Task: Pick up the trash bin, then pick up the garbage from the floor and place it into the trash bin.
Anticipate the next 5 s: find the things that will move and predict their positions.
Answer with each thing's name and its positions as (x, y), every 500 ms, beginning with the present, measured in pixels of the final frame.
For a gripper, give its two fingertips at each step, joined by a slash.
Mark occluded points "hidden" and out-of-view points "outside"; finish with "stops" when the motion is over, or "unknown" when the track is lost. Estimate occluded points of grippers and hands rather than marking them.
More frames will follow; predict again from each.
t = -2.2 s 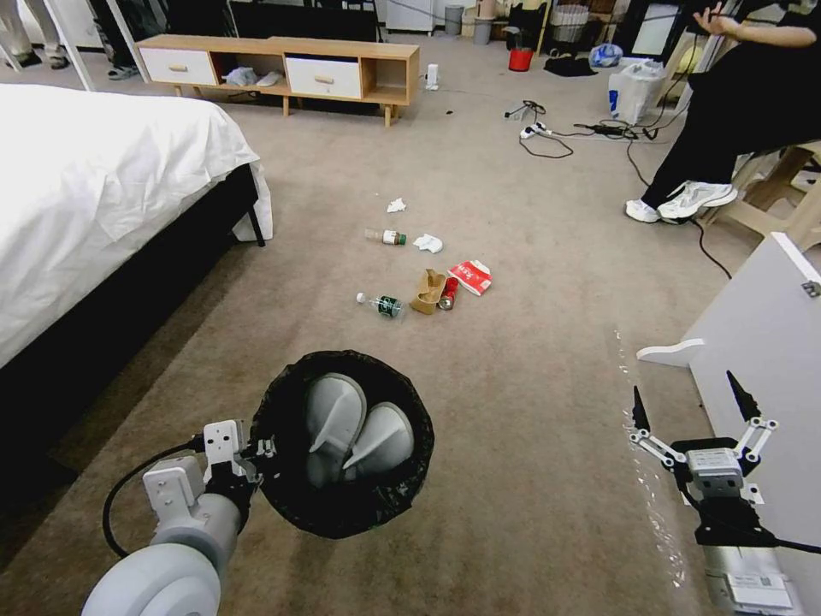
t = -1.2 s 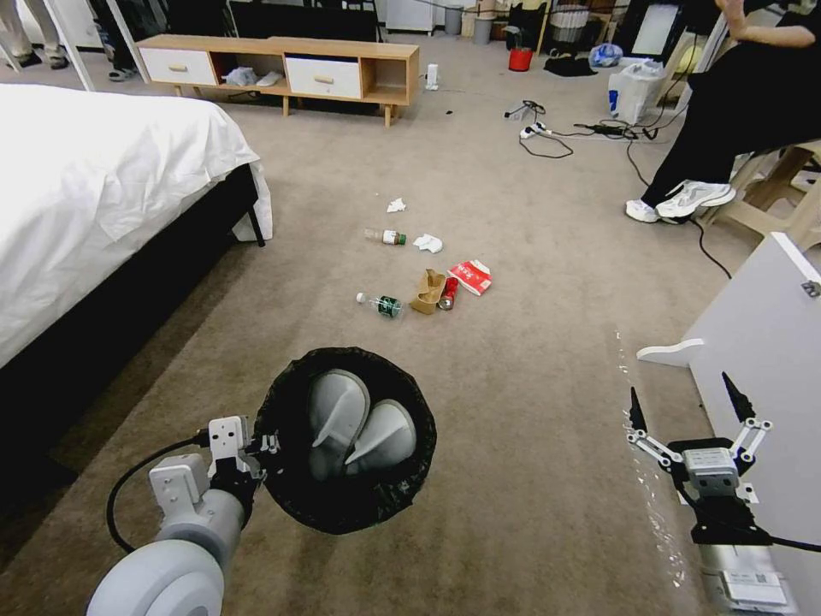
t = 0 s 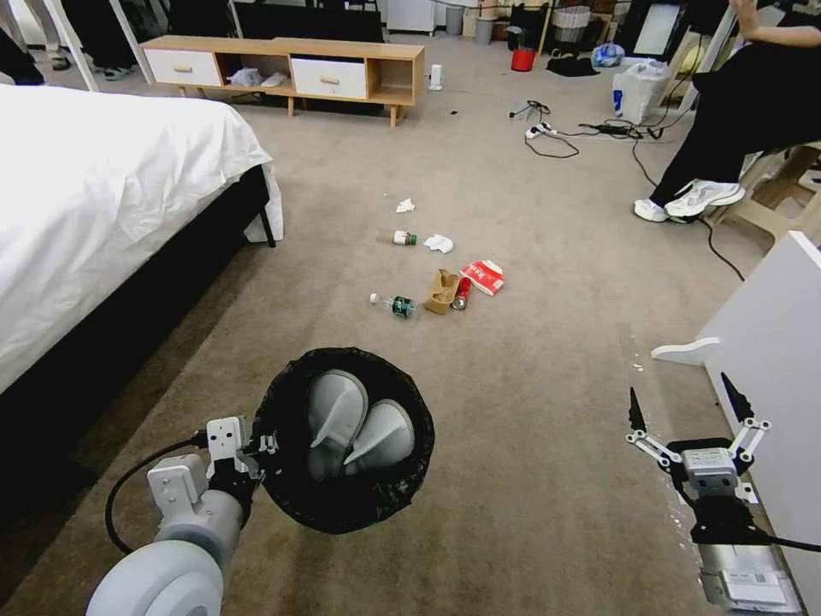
clear plastic bottle with green label: (396, 305) (403, 305) (405, 305) (407, 305) (408, 314) (409, 319) (409, 321) (410, 332) (410, 344) (410, 348) (410, 367)
brown paper bag: (443, 291) (449, 291) (451, 291) (454, 291) (454, 300) (455, 304) (455, 306) (457, 318) (459, 329) (459, 331) (461, 349)
red soda can: (462, 294) (468, 294) (471, 294) (473, 294) (474, 302) (476, 306) (476, 309) (478, 320) (481, 331) (482, 334) (485, 352)

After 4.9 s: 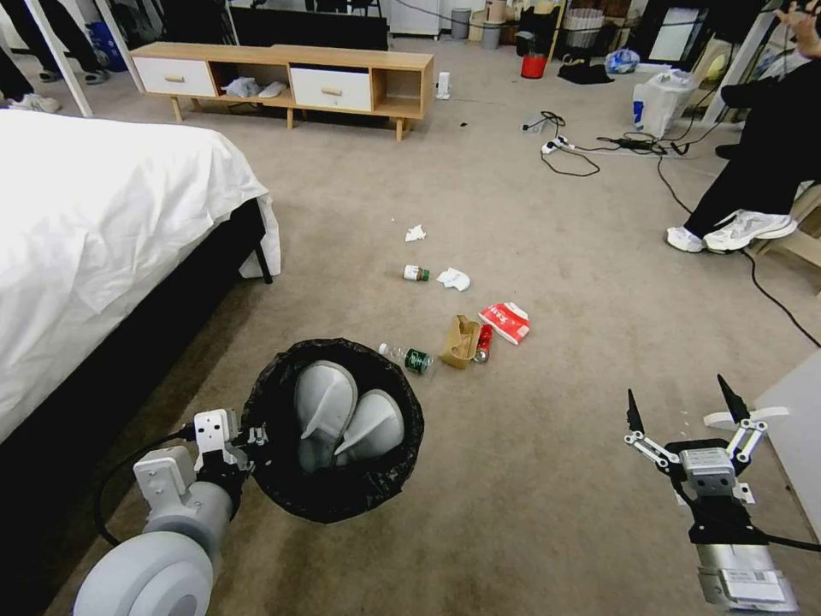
trash bin with black liner: (332, 430) (332, 430) (332, 430) (331, 431) (328, 434) (324, 437) (319, 438) (309, 432) (306, 429) (302, 423) (300, 418)
clear plastic bottle with green label: (409, 358) (411, 400) (414, 442) (416, 480) (417, 500) (418, 520) (419, 536) stops
brown paper bag: (459, 341) (467, 380) (474, 419) (480, 454) (484, 474) (487, 493) (490, 508) stops
red soda can: (484, 344) (493, 382) (502, 421) (510, 455) (515, 474) (520, 492) (523, 507) stops
robot's left gripper: (262, 417)/(263, 417) (262, 417)/(264, 417) (262, 417)/(263, 417) (261, 418)/(263, 417) (262, 418)/(264, 418) (261, 418)/(262, 418) (242, 426)/(243, 426) (236, 426)/(237, 425) (235, 422)/(237, 422) (230, 418)/(232, 418) (230, 413)/(232, 413)
robot's right gripper: (721, 383)/(631, 396) (721, 384)/(631, 396) (721, 384)/(631, 396) (719, 385)/(630, 397) (716, 387)/(627, 399) (667, 417)/(592, 434) (611, 442)/(552, 466) (580, 432)/(530, 461) (549, 418)/(504, 447) (512, 430)/(471, 459) (501, 450)/(462, 482)

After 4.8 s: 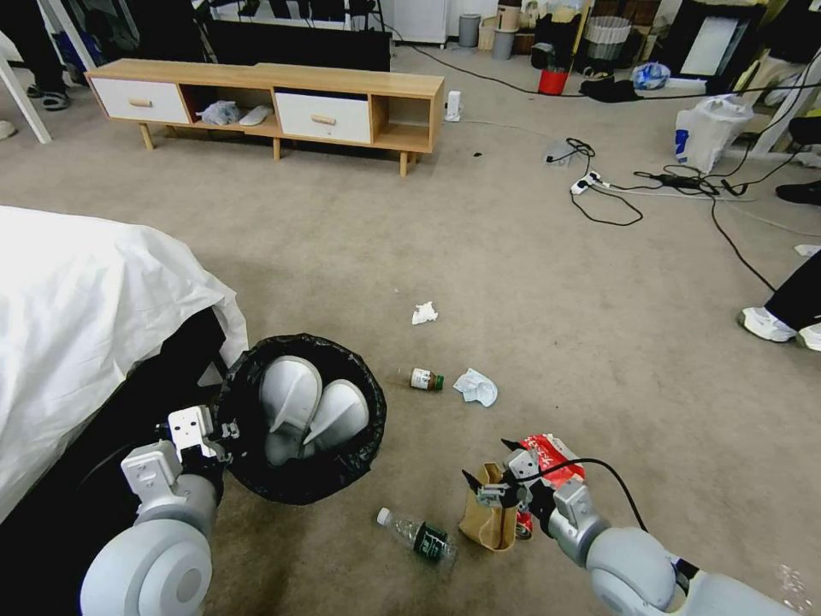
trash bin with black liner: (300, 418) (299, 417) (293, 414) (293, 412) (292, 414) (288, 416) stops
robot's left gripper: (230, 415)/(231, 414) (229, 415)/(231, 414) (221, 414)/(223, 413) (221, 413)/(223, 412) (221, 414)/(222, 414) (216, 418)/(218, 418) stops
robot's right gripper: (504, 441)/(464, 471) (466, 449)/(428, 482) (419, 447)/(382, 480) (414, 472)/(379, 510) (435, 491)/(404, 532) (429, 501)/(399, 544) (425, 512)/(395, 557) (432, 518)/(402, 561) (434, 520)/(405, 561) (441, 517)/(412, 557) (442, 514)/(413, 553)

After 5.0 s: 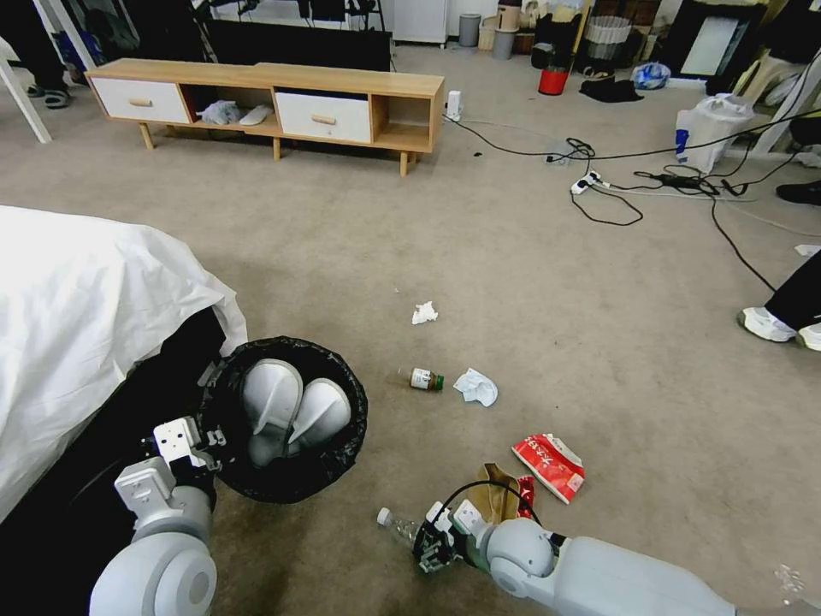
trash bin with black liner: (285, 420) (286, 421) (288, 422) (295, 424) (309, 430) (323, 435) (350, 437) (377, 439) (390, 438) (417, 420) (439, 418)
clear plastic bottle with green label: (419, 536) (418, 534) (422, 525) (445, 499) (497, 446) (549, 394) (527, 352) (505, 311) (490, 295) (468, 320) (458, 340)
red soda can: (523, 507) (523, 507) (523, 507) (526, 508) (534, 510) (541, 512) stops
robot's left gripper: (212, 421)/(214, 421) (215, 423)/(216, 423) (215, 424)/(217, 423) (222, 422)/(223, 421) (231, 420)/(232, 420) (256, 423)/(258, 423) (292, 428)/(293, 428) (318, 430)/(319, 430) (326, 428)/(328, 428) (352, 409)/(353, 409) (377, 405)/(378, 405)
robot's right gripper: (442, 514)/(413, 553) (431, 526)/(415, 548) (426, 531)/(420, 539) (448, 518)/(441, 525) (510, 481)/(502, 488) (559, 400)/(550, 407) (557, 323)/(546, 330) (517, 302)/(506, 311) (499, 308)/(489, 317) (479, 327)/(470, 338) (470, 347)/(461, 358)

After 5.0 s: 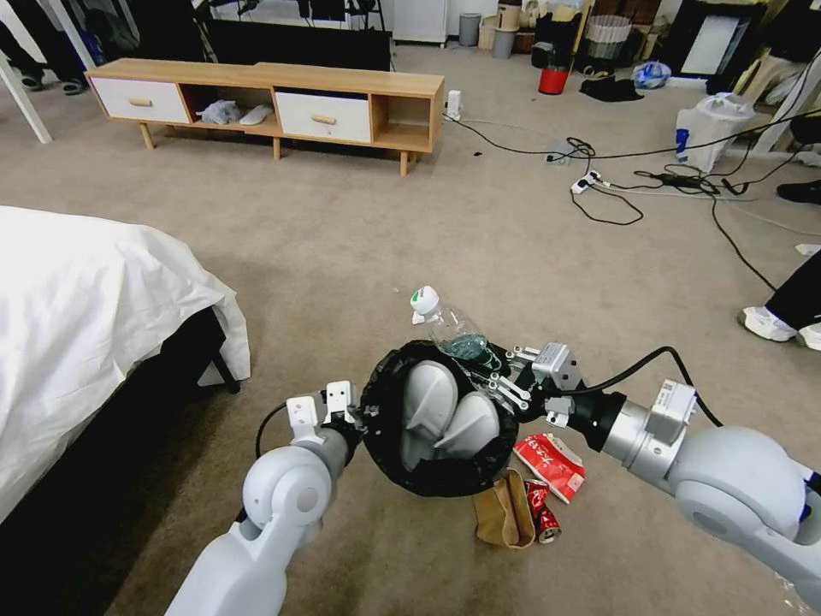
trash bin with black liner: (439, 418) (476, 427) (491, 427) (484, 419) (472, 415) (465, 413) (464, 412) (461, 411) (454, 412) (427, 417) (409, 424)
clear plastic bottle with green label: (458, 340) (450, 348) (448, 359) (442, 373) (442, 378) (439, 388) (435, 412) (437, 450) (431, 450) (405, 457) (387, 465)
robot's left gripper: (377, 405)/(378, 405) (410, 411)/(412, 411) (427, 412)/(429, 412) (425, 408)/(426, 408) (409, 405)/(410, 405) (402, 407)/(404, 407) (401, 407)/(402, 406) (399, 405)/(400, 404) (395, 405)/(396, 405) (364, 414)/(365, 414) (344, 420)/(346, 420)
robot's right gripper: (470, 347)/(461, 358) (463, 356)/(455, 367) (458, 366)/(450, 378) (452, 384)/(444, 396) (453, 386)/(445, 397) (457, 383)/(443, 401) (467, 375)/(435, 420) (470, 374)/(433, 425) (474, 363)/(435, 414) (516, 307)/(471, 358) (571, 292)/(522, 342)

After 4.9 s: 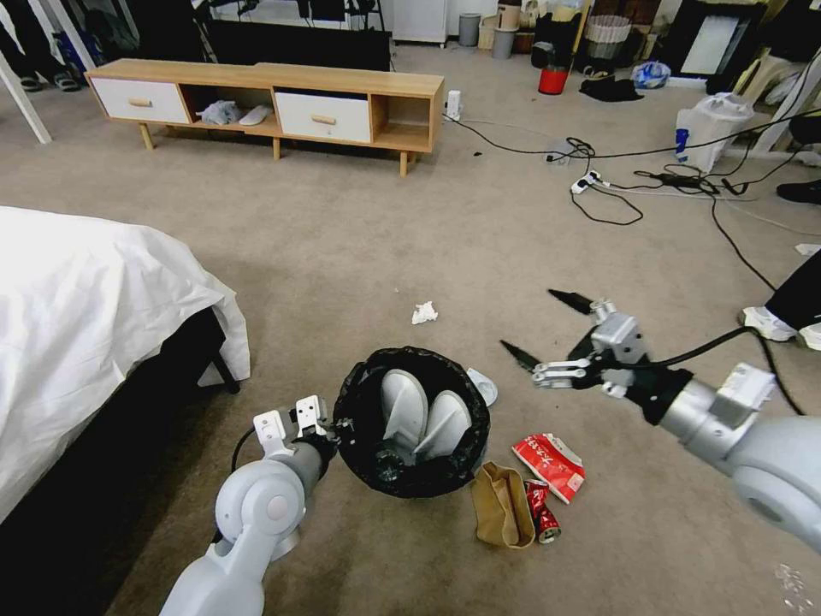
trash bin with black liner: (412, 422) (398, 432) (385, 439) (377, 432) (369, 426) (373, 422) (372, 421) (371, 418) (368, 421) (365, 424) (363, 426)
clear plastic bottle with green label: (390, 463) (376, 473) (363, 479) (358, 472) (353, 465) (358, 461) (358, 459) (357, 458) (354, 461) (351, 465) (349, 467)
robot's left gripper: (350, 419)/(351, 419) (329, 435)/(330, 435) (326, 437)/(327, 436) (318, 434)/(319, 434) (310, 428)/(311, 428) (314, 424)/(315, 423) (314, 424)/(315, 423) (312, 424)/(313, 423) (313, 426)/(314, 426) (312, 431)/(313, 430) (305, 430)/(306, 430)
robot's right gripper: (557, 292)/(508, 342) (591, 322)/(542, 369) (588, 364)/(541, 402) (568, 402)/(522, 426) (557, 444)/(509, 456) (532, 482)/(483, 482) (493, 481)/(444, 479) (504, 493)/(455, 492) (526, 507)/(476, 506) (538, 495)/(489, 492) (531, 487)/(484, 483)

